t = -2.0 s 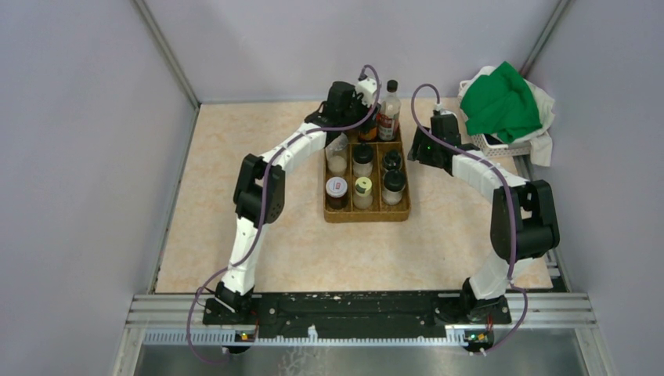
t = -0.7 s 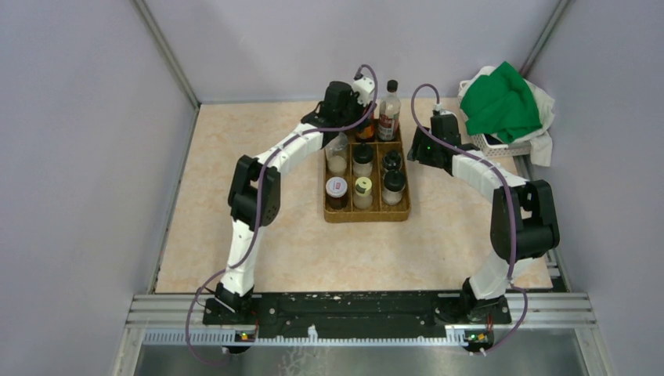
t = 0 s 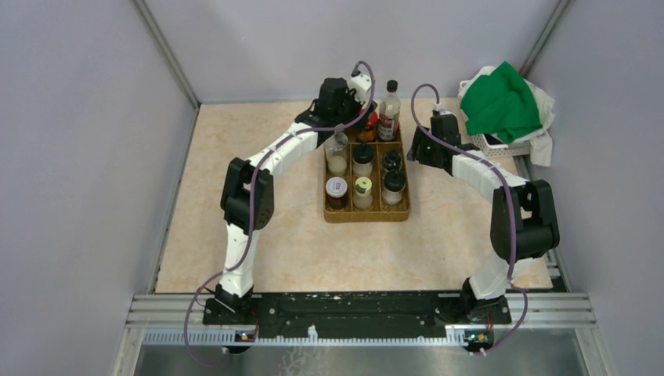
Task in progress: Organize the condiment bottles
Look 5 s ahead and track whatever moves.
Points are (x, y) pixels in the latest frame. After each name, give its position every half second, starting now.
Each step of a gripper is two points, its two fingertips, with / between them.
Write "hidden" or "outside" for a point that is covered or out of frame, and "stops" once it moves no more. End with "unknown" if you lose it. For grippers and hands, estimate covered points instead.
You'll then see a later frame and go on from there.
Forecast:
robot's left gripper: (349, 104)/(369, 119) (362, 97)/(381, 114) (363, 109)/(382, 125) (363, 108)/(382, 124) (358, 106)/(378, 122) (360, 107)/(377, 121) (363, 108)/(375, 118) (364, 108)/(374, 116) (363, 107)/(373, 115) (361, 104)/(372, 112) (360, 105)/(378, 121)

